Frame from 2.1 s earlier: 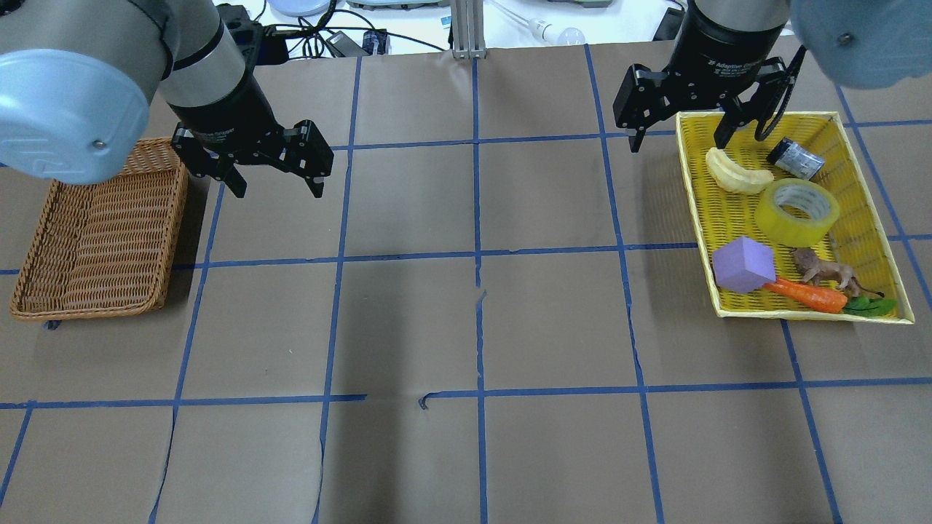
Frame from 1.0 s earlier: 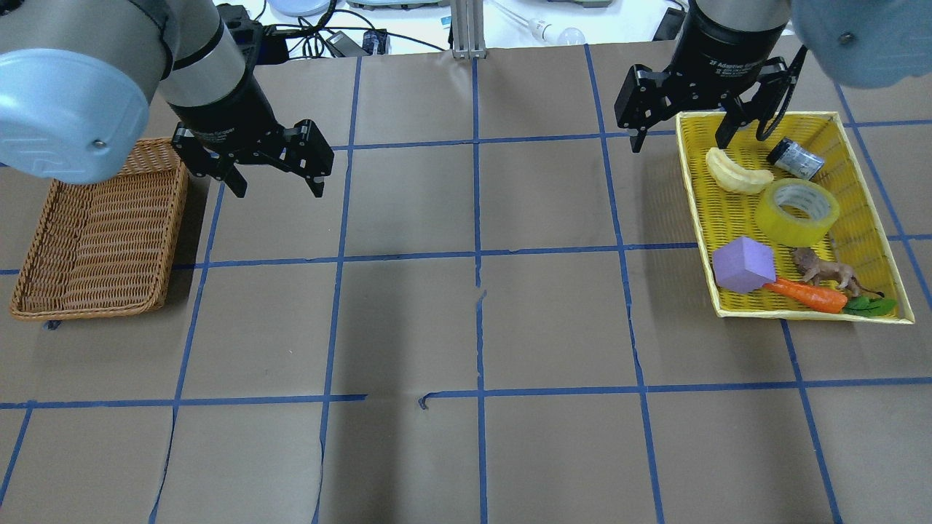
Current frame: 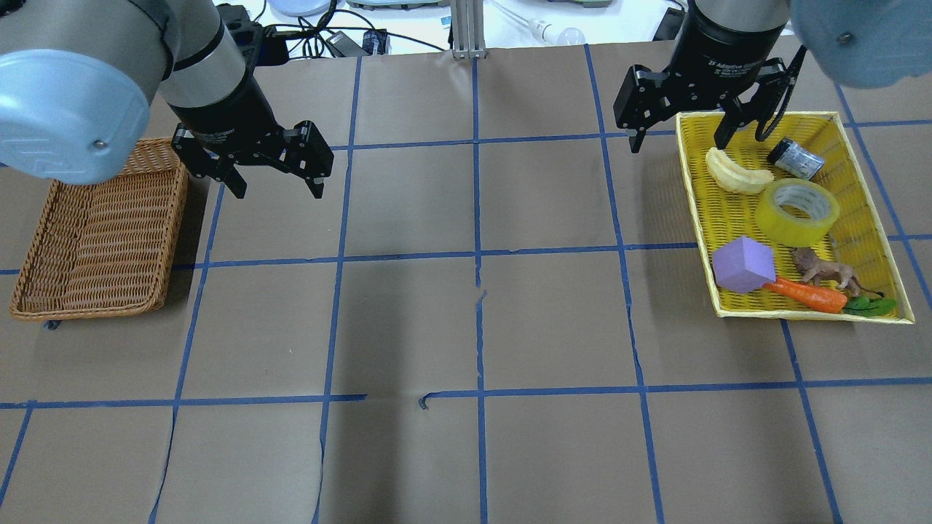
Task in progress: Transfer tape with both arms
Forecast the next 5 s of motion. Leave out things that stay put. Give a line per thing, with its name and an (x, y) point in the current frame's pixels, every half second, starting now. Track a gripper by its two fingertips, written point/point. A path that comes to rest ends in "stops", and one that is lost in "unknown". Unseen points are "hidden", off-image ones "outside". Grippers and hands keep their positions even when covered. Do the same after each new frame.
yellow tape roll: (797, 213) (797, 213) (797, 213) (797, 213) (797, 213) (797, 208) (799, 197) (766, 154) (654, 151) (517, 179) (466, 218)
robot's right gripper: (637, 146)/(715, 144) (650, 141)/(727, 138) (737, 139)/(805, 132) (790, 156)/(845, 146) (809, 189)/(855, 180) (803, 208)/(838, 201) (818, 200)/(829, 198) (799, 144)/(811, 141) (659, 127)/(671, 125) (522, 170)/(534, 169) (488, 213)/(499, 212)

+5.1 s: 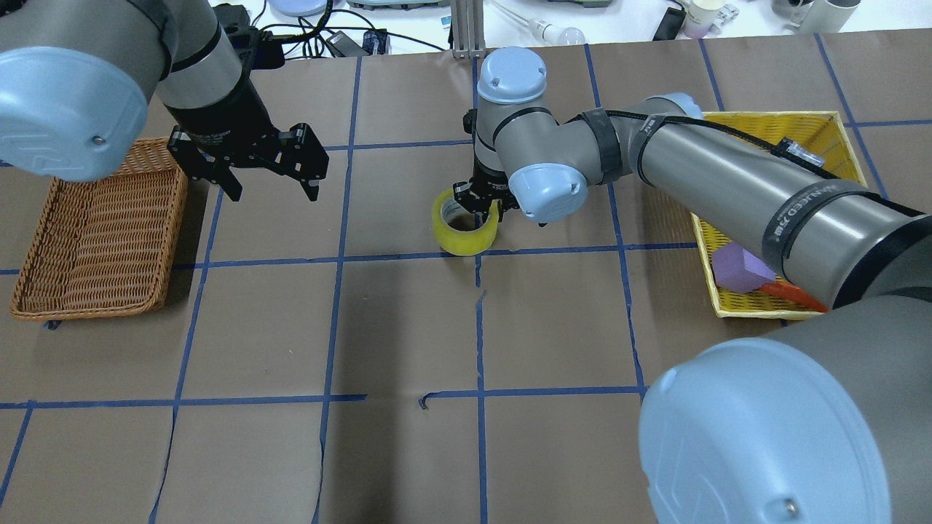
yellow tape roll: (465, 223) (472, 229) (472, 229) (472, 229) (472, 229) (472, 229) (472, 229) (472, 229) (435, 226) (327, 218) (219, 210)
robot's left gripper: (241, 195)/(312, 194) (241, 196)/(312, 195) (258, 192)/(326, 188) (324, 173)/(384, 163) (387, 178)/(441, 171) (418, 197)/(467, 190) (422, 234)/(469, 228) (427, 234)/(464, 230) (434, 227)/(445, 225) (335, 208)/(347, 207) (196, 198)/(208, 198)
robot's right gripper: (488, 216)/(500, 215) (477, 211)/(511, 208) (503, 161)/(563, 158) (595, 153)/(669, 150) (637, 146)/(716, 142) (629, 143)/(707, 141) stops

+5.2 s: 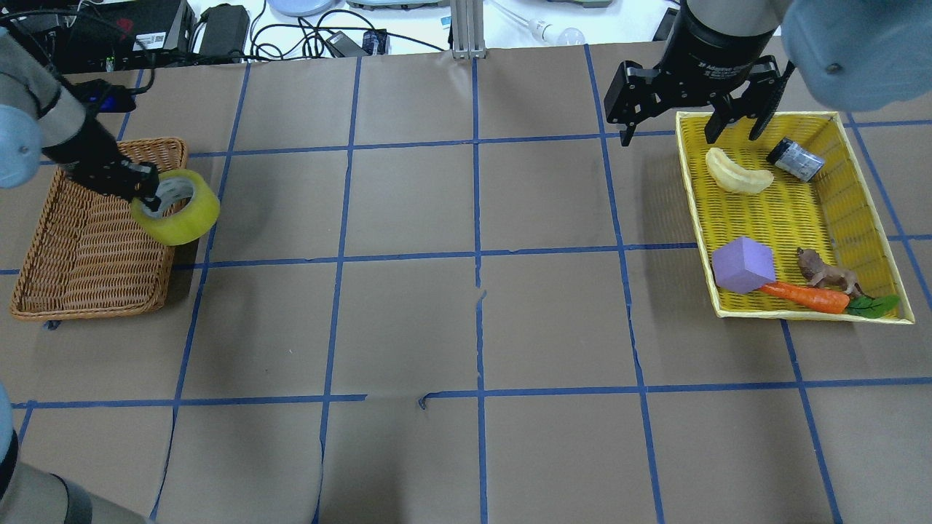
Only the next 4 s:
yellow tape roll: (176, 207) (126, 227) (95, 240) stops
robot's left gripper: (141, 205)/(153, 205) (66, 226)/(78, 227) (64, 232)/(75, 234) (54, 205)/(88, 205) (77, 170)/(131, 169) (156, 166)/(215, 159) (213, 178)/(278, 175) (240, 185)/(307, 183) (251, 188)/(317, 188)

